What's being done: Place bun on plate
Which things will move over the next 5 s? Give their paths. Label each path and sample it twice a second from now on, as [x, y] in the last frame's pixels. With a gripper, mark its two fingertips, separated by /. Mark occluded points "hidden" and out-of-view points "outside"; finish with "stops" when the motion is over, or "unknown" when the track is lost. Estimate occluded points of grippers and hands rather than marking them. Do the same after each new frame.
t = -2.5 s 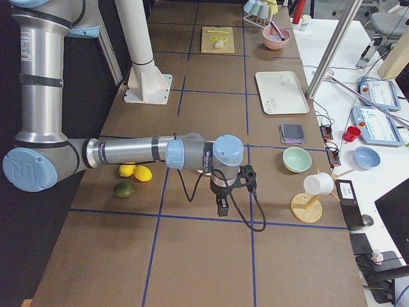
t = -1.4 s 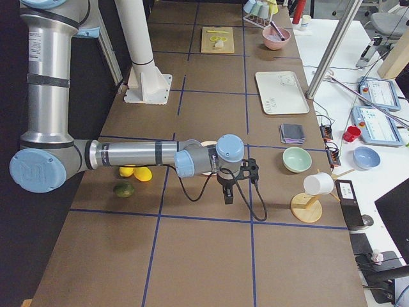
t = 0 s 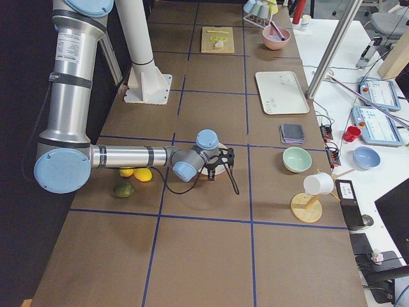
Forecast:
round cream plate: [210, 158] [212, 149] [214, 139] [219, 114] [221, 100] [220, 95] [219, 91] stops
left gripper: [212, 180]/[212, 175] [213, 171]/[213, 166] [214, 162]/[214, 157] [220, 135]/[220, 131] [224, 119]/[223, 115] [223, 114]/[223, 110] [223, 109]/[223, 105] [230, 123]/[228, 120] [243, 156]/[240, 155] [248, 188]/[245, 187] [226, 215]/[225, 212]

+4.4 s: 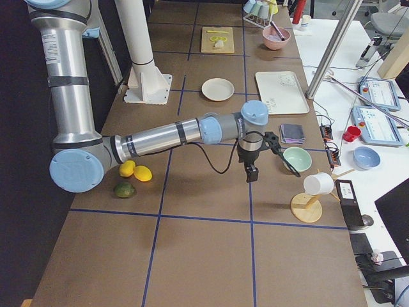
small white bun: [219, 44] [219, 44] [219, 44] [219, 44] [219, 44] [220, 44] [221, 45] [224, 54] [219, 81] [217, 87] [217, 88]
left gripper: [253, 182]/[249, 182] [231, 209]/[229, 206] [222, 220]/[221, 216] stops
right gripper: outside outside outside outside [217, 47]/[218, 42] [218, 46]/[218, 42] [219, 47]/[219, 43] [222, 56]/[223, 52] [219, 80]/[219, 77] [218, 82]/[218, 78] [219, 77]/[219, 72]

